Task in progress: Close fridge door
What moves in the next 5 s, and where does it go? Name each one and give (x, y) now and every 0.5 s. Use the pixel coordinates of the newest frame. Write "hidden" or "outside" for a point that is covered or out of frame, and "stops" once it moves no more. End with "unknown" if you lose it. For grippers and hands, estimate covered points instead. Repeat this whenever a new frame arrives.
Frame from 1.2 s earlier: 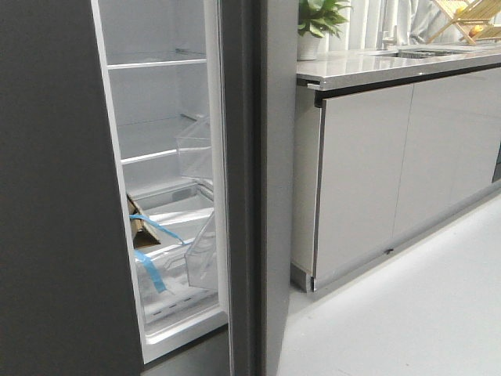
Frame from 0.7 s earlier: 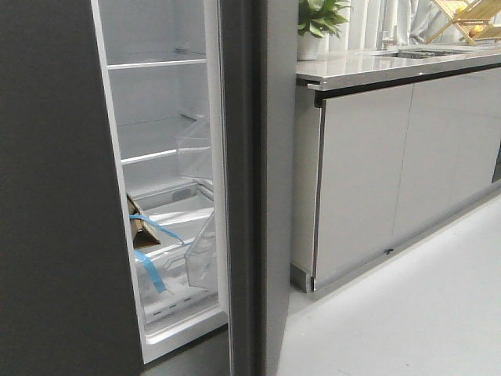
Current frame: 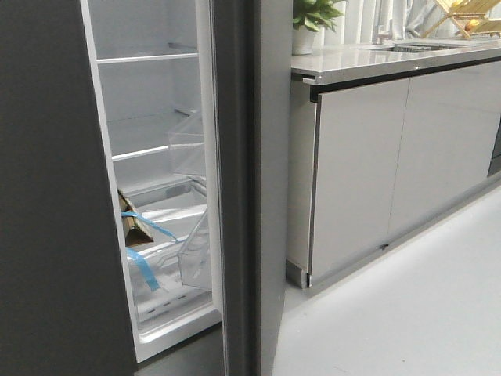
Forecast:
dark gray fridge door: (242, 184) (234, 185) (235, 187) (247, 188) (270, 188) (316, 188) (359, 188) (366, 188) stops

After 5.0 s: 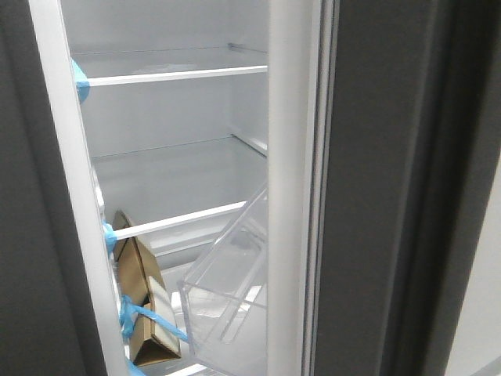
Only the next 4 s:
dark gray fridge door: (369, 188) (357, 188) (297, 187) (256, 182) (238, 182) (220, 182) stops

